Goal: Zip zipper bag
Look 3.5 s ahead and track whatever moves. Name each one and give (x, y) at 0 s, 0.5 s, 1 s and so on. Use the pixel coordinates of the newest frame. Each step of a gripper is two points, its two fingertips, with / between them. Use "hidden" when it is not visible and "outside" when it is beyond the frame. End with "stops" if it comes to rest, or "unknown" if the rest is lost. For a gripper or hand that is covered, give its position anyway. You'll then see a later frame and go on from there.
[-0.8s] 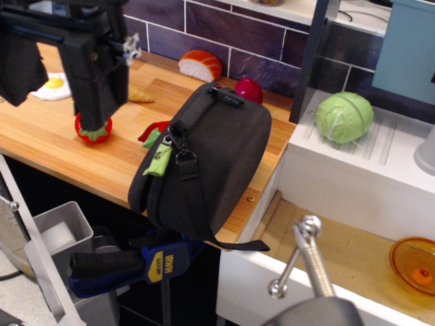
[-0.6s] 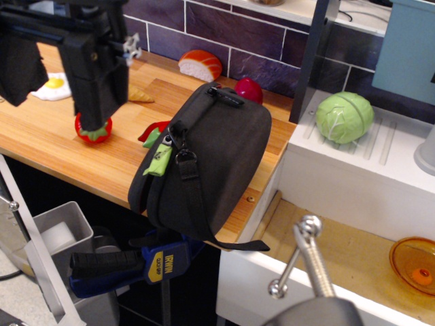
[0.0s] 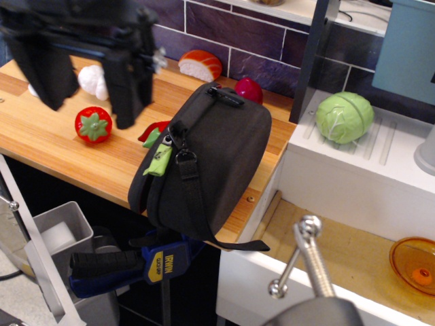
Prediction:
red toy vegetable with green stem: (160, 134) (160, 134) (160, 134) hidden hidden hidden (157, 123) (158, 117)
black robot gripper: (56, 110)/(124, 128) (96, 148)/(157, 166) (107, 170)/(166, 192) (131, 172)/(160, 184) (139, 175)/(152, 180) (115, 212)/(128, 217) (107, 238)/(119, 243) (122, 246)/(134, 252)

